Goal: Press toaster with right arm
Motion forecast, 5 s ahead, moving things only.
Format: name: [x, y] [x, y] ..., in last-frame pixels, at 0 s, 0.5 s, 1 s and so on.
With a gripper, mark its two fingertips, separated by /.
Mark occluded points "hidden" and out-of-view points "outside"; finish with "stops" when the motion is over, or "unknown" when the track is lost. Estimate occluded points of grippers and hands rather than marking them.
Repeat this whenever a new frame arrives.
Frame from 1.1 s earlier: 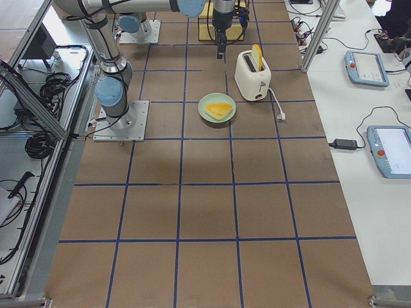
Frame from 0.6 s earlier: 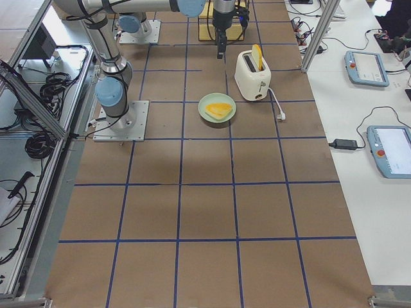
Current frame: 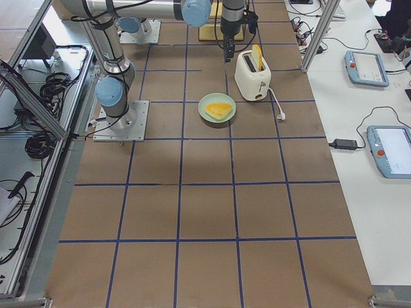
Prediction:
yellow bread slice: [257, 58] hidden hidden hidden hidden hidden hidden [256, 64] stops
robot's right gripper: [225, 47]/[227, 61] [241, 62]/[242, 67] [256, 74]/[256, 74] [263, 80]/[263, 80] [262, 83]/[262, 83] [263, 84]/[263, 84] [263, 86]/[263, 86] [263, 88]/[263, 88] [264, 90]/[264, 91] stops

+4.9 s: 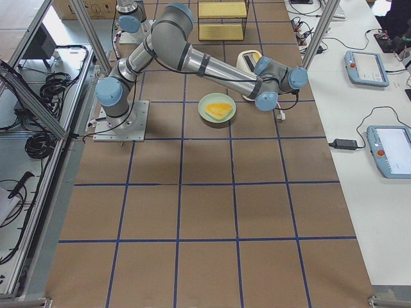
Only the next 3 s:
yellow bread slice: [256, 67] hidden [257, 58] stops
robot's right gripper: [265, 92]/[265, 92] [270, 81]/[272, 88] [264, 55]/[272, 68] [245, 35]/[253, 48] [225, 39]/[232, 52] [220, 44]/[226, 56] [220, 46]/[226, 58]

